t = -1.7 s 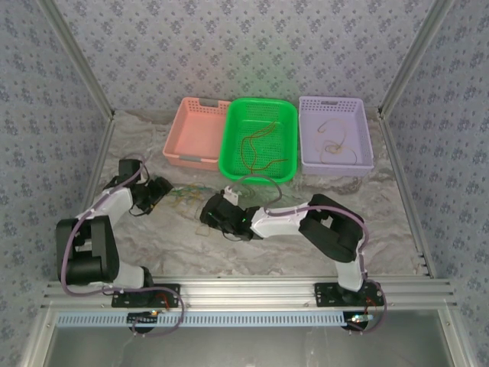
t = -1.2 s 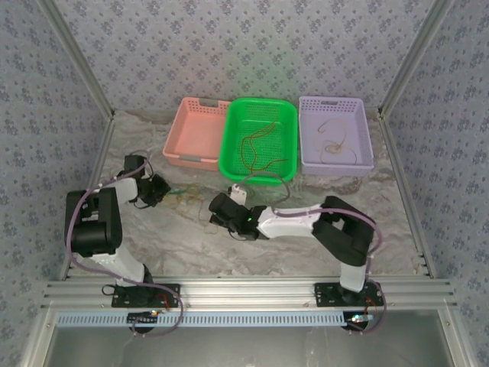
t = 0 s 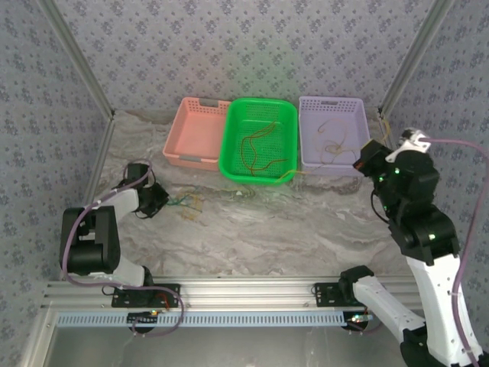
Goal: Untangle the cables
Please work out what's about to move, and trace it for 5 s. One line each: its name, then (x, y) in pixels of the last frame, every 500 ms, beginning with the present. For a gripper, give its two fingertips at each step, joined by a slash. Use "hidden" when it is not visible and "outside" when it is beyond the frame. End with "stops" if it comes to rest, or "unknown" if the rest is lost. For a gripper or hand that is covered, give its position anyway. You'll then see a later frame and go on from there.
yellow cable: (313, 170) (289, 189) (265, 208) (258, 210) (252, 207) (241, 202) (235, 195) (233, 187) (263, 181) (292, 186) (307, 175)
yellow cable: (189, 205) (187, 191) (185, 177) (182, 168) (180, 162) (180, 159) (182, 159) (185, 162) (195, 187) (195, 214) (195, 226)
teal green cable: (170, 200) (167, 182) (164, 163) (162, 145) (162, 133) (164, 128) (162, 131) (156, 139) (163, 168) (175, 194) (181, 204)
teal green cable: (174, 201) (172, 184) (170, 166) (168, 148) (168, 136) (170, 132) (168, 135) (163, 142) (168, 171) (181, 197) (186, 207)
robot's left gripper: (164, 202)/(164, 202) (161, 199)/(161, 199) (155, 171)/(155, 171) (151, 141)/(151, 141) (153, 137)/(153, 137) (155, 128)/(155, 128) (156, 128)/(156, 128) (150, 134)/(150, 134) (151, 176)/(151, 176) (160, 200)/(160, 200) (163, 186)/(180, 174)
robot's right gripper: (370, 142)/(371, 143) (375, 148)/(375, 148) (345, 207)/(345, 207) (340, 202)/(350, 212) (309, 188)/(321, 191) (227, 194)/(242, 184) (199, 181)/(209, 173) (224, 182)/(224, 181) (301, 168)/(302, 168) (325, 161)/(325, 161) (326, 143)/(326, 143)

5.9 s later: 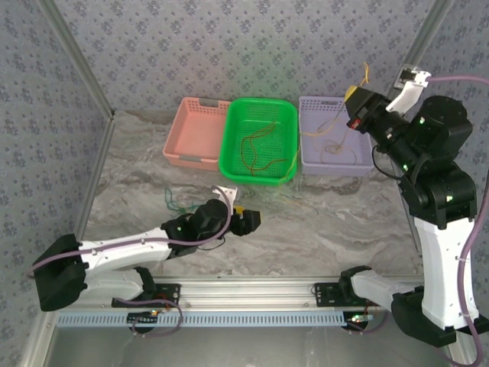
yellow cable: (315, 138) (326, 119) (345, 98) (346, 97) (337, 115) (327, 134) stops
yellow cable: (194, 229) (194, 229) (194, 229) (194, 229) (194, 229) (194, 229) (194, 229) (194, 229) (192, 228) (190, 228) (202, 219)
robot's left gripper: (244, 210)/(259, 213) (229, 208)/(246, 211) (181, 202)/(201, 201) (175, 202)/(195, 200) (177, 203)/(197, 200) (175, 204)/(195, 201) (171, 207)/(190, 201) (161, 218)/(176, 205) (178, 214)/(190, 202) (181, 211)/(187, 206) (181, 202)/(181, 202)
robot's right gripper: (351, 90)/(352, 90) (368, 54)/(369, 54) (390, 37)/(391, 37) (384, 39)/(385, 39) (366, 77)/(367, 77) (346, 114)/(346, 115) (341, 109)/(350, 118) (282, 131)/(294, 134) (220, 233)/(231, 223) (209, 232)/(217, 222) (213, 226)/(213, 226)

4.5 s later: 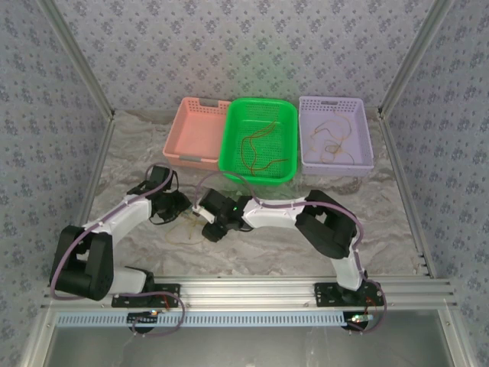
yellow cable: (190, 228) (202, 219) (214, 211) (256, 187) (282, 163) (258, 186) (233, 209) (228, 209) (223, 208) (218, 208) (216, 208)
teal green cable: (188, 206) (185, 203) (183, 200) (196, 200) (201, 198) (192, 201) (183, 204) (182, 205) (181, 205) (180, 206) (184, 208)
robot's left gripper: (181, 211)/(187, 206) (181, 202)/(181, 202) (168, 176)/(168, 176) (164, 186)/(164, 186) (165, 201)/(165, 201) (167, 200)/(167, 200) (169, 208)/(169, 208) stops
robot's right gripper: (209, 232)/(216, 222) (213, 227)/(214, 226) (238, 222)/(238, 222) (308, 188)/(308, 188) (359, 147)/(359, 148) (380, 134)/(380, 135) (374, 120)/(375, 120) (235, 213)/(249, 213) (210, 210)/(220, 218) (208, 211)/(214, 218) (210, 211)/(215, 216)

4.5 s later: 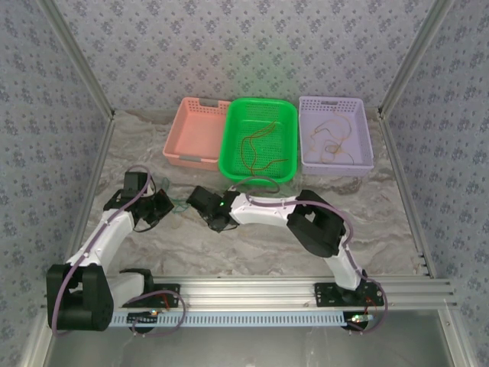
yellow cable: (218, 208) (216, 208) (214, 207) (224, 202) (235, 196) (246, 191) (264, 185) (271, 187) (275, 192) (280, 196) (276, 189)
teal green cable: (180, 206) (184, 208) (187, 209) (202, 210) (217, 211) (232, 213) (244, 218) stops
robot's left gripper: (171, 207)/(171, 207) (170, 207)/(170, 207) (169, 209)/(172, 206) (177, 209)/(189, 199) (202, 209)/(216, 201) (208, 204)/(221, 199) (225, 213)/(237, 210) (251, 209)/(268, 209) (270, 212)/(288, 214) (282, 206)/(282, 206) (268, 198)/(268, 198)
robot's right gripper: (208, 211)/(214, 218) (210, 211)/(215, 217) (222, 204)/(222, 204) (228, 177)/(228, 178) (242, 159)/(242, 159) (260, 146)/(261, 146) (288, 145)/(289, 145) (308, 159)/(308, 159) (312, 170)/(312, 170) (317, 174)/(318, 174) (323, 170)/(323, 170)

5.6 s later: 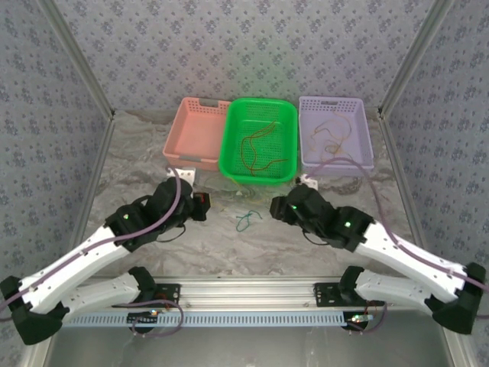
yellow cable: (246, 197) (251, 203) (251, 204) (251, 205) (252, 203) (282, 173) (308, 146) (332, 120) (330, 125) (326, 133) (324, 135)
robot's left gripper: (208, 197)/(208, 197) (204, 204)/(204, 204) (205, 205)/(205, 205) (206, 205)/(206, 205) (203, 206)/(203, 206) (212, 212)/(212, 212) (272, 196)/(272, 196) (313, 142)/(313, 142) (312, 152)/(312, 152) (311, 150)/(324, 150) (316, 133)/(332, 132)
robot's right gripper: (275, 203)/(291, 207) (302, 218)/(315, 226) (296, 223)/(305, 232) (290, 226)/(294, 233) (303, 214)/(304, 215) (357, 145)/(357, 145) (370, 79)/(371, 79) (378, 65)/(378, 66) (359, 86)/(359, 86) (347, 102)/(347, 102) (342, 106)/(348, 115)

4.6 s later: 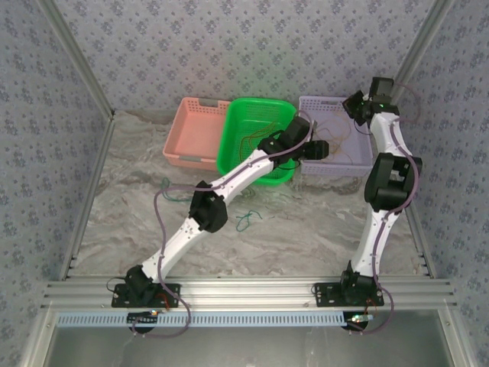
teal green cable: (179, 196) (179, 196) (179, 196) (179, 196) (179, 196) (179, 196) (179, 194) (178, 189) (196, 179) (209, 186) (213, 185)
robot's left gripper: (311, 150)/(325, 150) (316, 129)/(332, 128) (279, 130)/(294, 128) (178, 188)/(189, 181) (159, 208)/(169, 199) (166, 200)/(172, 195) (169, 199)/(171, 197) (170, 185)/(170, 185) (184, 177)/(184, 177) (199, 185)/(199, 185) (202, 181)/(202, 181)
robot's right gripper: (346, 105)/(346, 106) (342, 105)/(349, 116) (325, 105)/(337, 115) (253, 191)/(266, 190) (235, 212)/(248, 209) (238, 210)/(250, 207) (239, 211)/(251, 209) (240, 213)/(251, 211) (245, 205)/(255, 205) (243, 202)/(248, 206) (248, 206)/(253, 212)

